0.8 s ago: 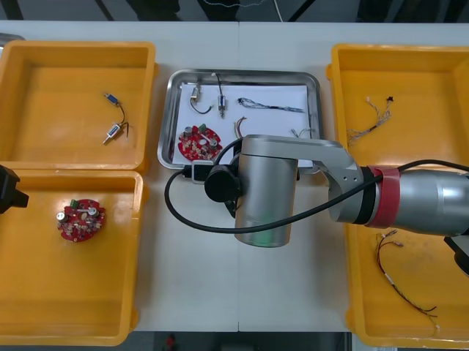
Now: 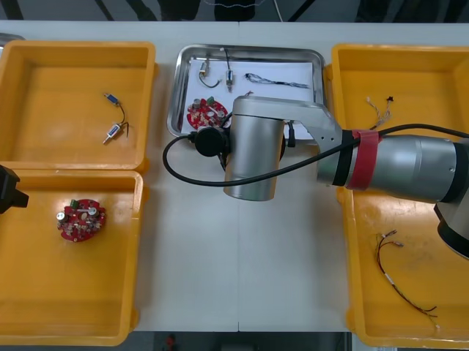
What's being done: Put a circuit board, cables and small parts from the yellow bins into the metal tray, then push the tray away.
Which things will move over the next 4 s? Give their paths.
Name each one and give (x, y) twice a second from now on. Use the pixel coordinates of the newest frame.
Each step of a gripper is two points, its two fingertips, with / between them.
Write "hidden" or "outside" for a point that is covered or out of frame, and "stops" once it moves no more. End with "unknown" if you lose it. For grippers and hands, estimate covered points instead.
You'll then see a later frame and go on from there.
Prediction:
metal tray: (248, 94) (246, 86) (242, 79) (244, 73) stops
robot's right gripper: (252, 141)/(252, 136) (249, 132)/(250, 127) (245, 125)/(245, 121) (247, 120)/(247, 114) (250, 128)/(252, 106) (256, 154)/(265, 130) (300, 147)/(319, 124) (384, 176)/(411, 166) (451, 203)/outside

